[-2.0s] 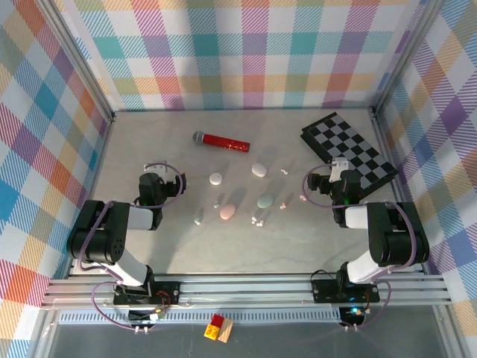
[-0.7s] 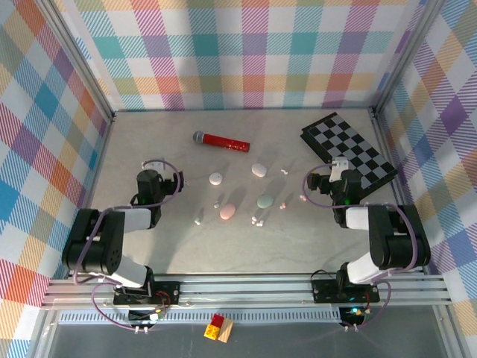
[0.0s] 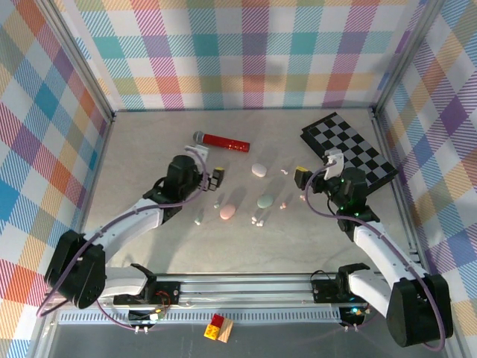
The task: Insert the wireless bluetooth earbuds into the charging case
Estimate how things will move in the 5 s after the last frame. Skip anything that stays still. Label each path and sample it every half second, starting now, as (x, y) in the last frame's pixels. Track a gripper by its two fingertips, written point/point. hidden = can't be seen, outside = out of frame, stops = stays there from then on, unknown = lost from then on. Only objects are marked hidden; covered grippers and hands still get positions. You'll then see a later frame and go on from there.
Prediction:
pink charging case: (227, 212) hidden hidden hidden hidden hidden hidden (271, 190) (272, 190) stops
robot's left gripper: (193, 160)/(218, 169) (220, 194)/(237, 209) (220, 206)/(231, 215) (222, 210)/(232, 218) (225, 209)/(232, 215) (241, 194)/(247, 200) (264, 192)/(267, 201) (272, 189)/(275, 198) stops
robot's right gripper: (299, 168)/(323, 162) (284, 183)/(303, 181) (284, 184)/(303, 182) (283, 185)/(302, 183) (284, 185)/(303, 185) (278, 186)/(291, 192) (275, 189)/(278, 192) stops

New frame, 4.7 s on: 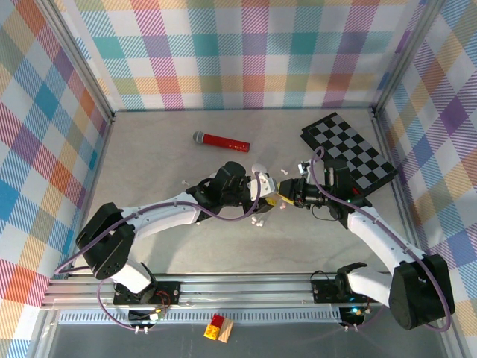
pink charging case: (274, 192) (276, 190) (279, 188) (280, 180) (278, 169) (276, 165) (274, 163) (274, 163) (274, 163) (275, 163) (274, 167)
robot's left gripper: (272, 193)/(275, 202) (272, 191)/(275, 201) (269, 186)/(277, 205) (263, 165)/(271, 182) (270, 165)/(275, 185) (275, 164)/(279, 182) (277, 160)/(280, 175) (277, 159)/(281, 172) (278, 161)/(281, 173) (278, 161)/(281, 172) (279, 165)/(281, 173)
robot's right gripper: (275, 190)/(278, 193) (274, 190)/(277, 193) (280, 186)/(282, 189) (285, 176)/(285, 179) (284, 165)/(284, 168) (280, 160)/(280, 164) (280, 159)/(279, 163) (280, 159)/(279, 163) (280, 159)/(279, 163) (280, 159)/(279, 164) (284, 159)/(286, 172)

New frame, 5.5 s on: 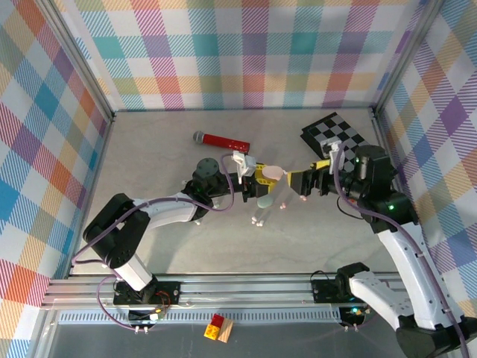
pink charging case: (273, 174) (273, 179) (272, 179) (272, 179) (271, 179) (271, 179) (271, 178) (267, 177) (261, 175) stops
robot's left gripper: (274, 174)/(276, 182) (274, 180)/(276, 188) (274, 182)/(276, 189) (274, 182)/(275, 190) (273, 184)/(275, 192) (273, 183)/(274, 191) (272, 184)/(274, 192) (270, 182)/(272, 190) (260, 179)/(262, 187) stops
robot's right gripper: (289, 174)/(309, 166) (274, 191)/(293, 169) (272, 184)/(291, 164) (272, 176)/(294, 155) (273, 174)/(295, 153) (275, 174)/(299, 155) (277, 171)/(302, 156) (280, 176)/(303, 162) (296, 183)/(314, 189) (285, 192)/(294, 201) (281, 195)/(288, 203)

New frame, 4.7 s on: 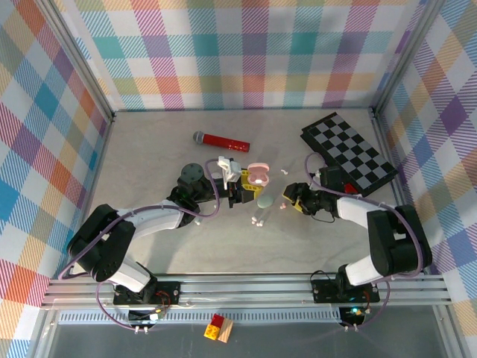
pink earbud: (283, 206) (283, 206) (280, 206) (279, 206) (279, 207) (282, 204) (286, 202) (285, 196) (273, 184) hidden hidden
robot's left gripper: (259, 179)/(261, 187) (259, 179)/(261, 187) (259, 179)/(261, 187) (257, 179)/(259, 187) (257, 180)/(259, 188) (257, 180)/(259, 188) (254, 175)/(258, 182) (251, 171)/(256, 178) (251, 172)/(256, 179) stops
robot's right gripper: (284, 194)/(291, 203) (280, 195)/(287, 203) (277, 197)/(284, 203) (275, 199)/(281, 205) (276, 201)/(281, 206) (277, 203)/(280, 206) (284, 198)/(287, 200) (288, 193)/(291, 195) (273, 178)/(277, 180) (258, 171)/(262, 172) (251, 170)/(255, 170)

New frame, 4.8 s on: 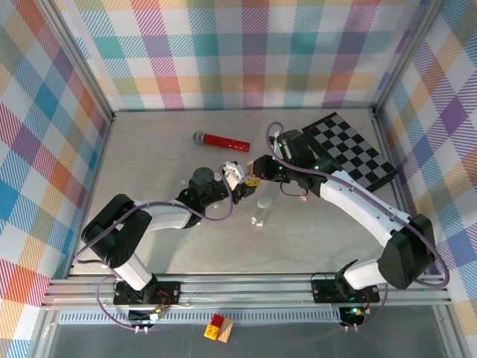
pink earbud: (303, 198) (303, 198) (303, 198) (303, 198) (302, 197) (300, 196) (294, 195) (287, 193) (286, 194) (286, 195) hidden
robot's right gripper: (254, 169)/(258, 170) (250, 170)/(254, 171) (253, 174)/(264, 175) (303, 185)/(314, 190) (301, 191)/(312, 199) (292, 192)/(304, 199) (280, 191)/(292, 196) (277, 177)/(289, 180) (274, 181)/(286, 185) (277, 193)/(287, 197) (280, 192)/(289, 196)

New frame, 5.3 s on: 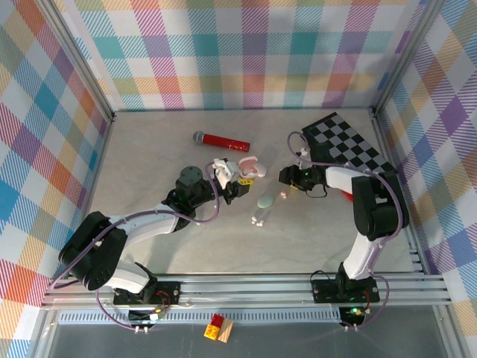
pink earbud: (284, 195) (284, 195) (281, 197) (280, 198) (279, 199) (282, 200) (281, 186) (267, 178) (259, 175) stops
robot's right gripper: (279, 180)/(287, 183) (277, 188)/(284, 190) (278, 192)/(283, 194) (278, 195)/(282, 196) (278, 196)/(282, 198) (282, 196)/(285, 196) (284, 183)/(287, 183) (269, 172)/(272, 170) (261, 173)/(264, 171) stops

